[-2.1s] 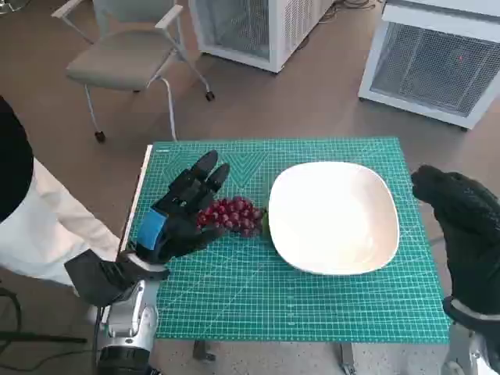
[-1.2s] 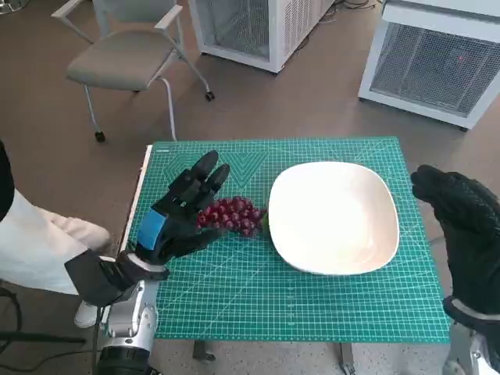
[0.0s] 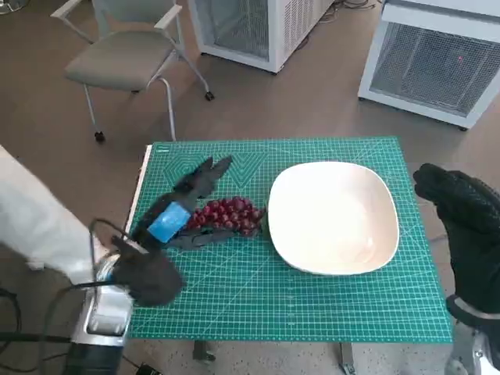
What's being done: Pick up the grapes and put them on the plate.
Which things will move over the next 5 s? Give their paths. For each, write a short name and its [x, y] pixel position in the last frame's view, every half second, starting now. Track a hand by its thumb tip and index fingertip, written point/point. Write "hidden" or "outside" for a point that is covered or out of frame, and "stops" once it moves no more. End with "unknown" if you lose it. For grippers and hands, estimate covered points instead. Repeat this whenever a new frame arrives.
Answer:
left black-gloved robot hand: [233, 233]/[231, 158] [233, 233]/[246, 158] [234, 235]/[253, 162] [233, 233]/[254, 166] [231, 228]/[249, 169] [232, 227]/[254, 177] [233, 229]/[255, 182] [233, 230]/[253, 188] [232, 230]/[249, 194] [231, 230]/[245, 199] [231, 230]/[243, 202]

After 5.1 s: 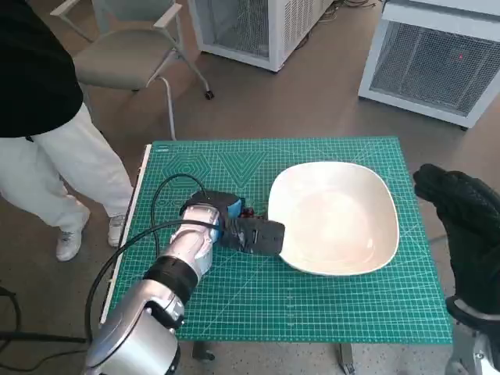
bunch of red grapes: [228, 220] [228, 221] [229, 221] [229, 222] [228, 220] [228, 219] hidden [215, 193] [214, 187] [224, 185] [234, 182]
left black-gloved robot hand: [231, 230]/[243, 202] [231, 231]/[244, 202] [231, 231]/[244, 202] [231, 232]/[245, 202] [231, 230]/[245, 202] [231, 226]/[246, 200] [233, 215]/[250, 191] [228, 206]/[246, 181] [226, 198]/[247, 173] [235, 195]/[258, 169] [244, 191]/[269, 165]

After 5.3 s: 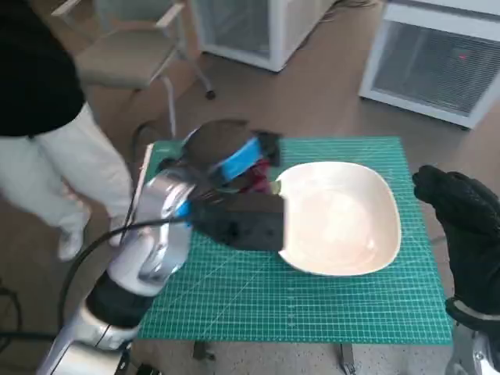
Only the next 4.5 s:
bunch of red grapes: [241, 181] [291, 202] [341, 223] [381, 240] stops
left black-gloved robot hand: [249, 188]/[276, 163] [290, 186]/[317, 159] [330, 183]/[359, 155] [361, 182]/[391, 152] [356, 184]/[387, 153] [351, 182]/[383, 154] [335, 168]/[376, 143] [310, 160]/[346, 119] [276, 172]/[291, 111] [252, 182]/[258, 126]

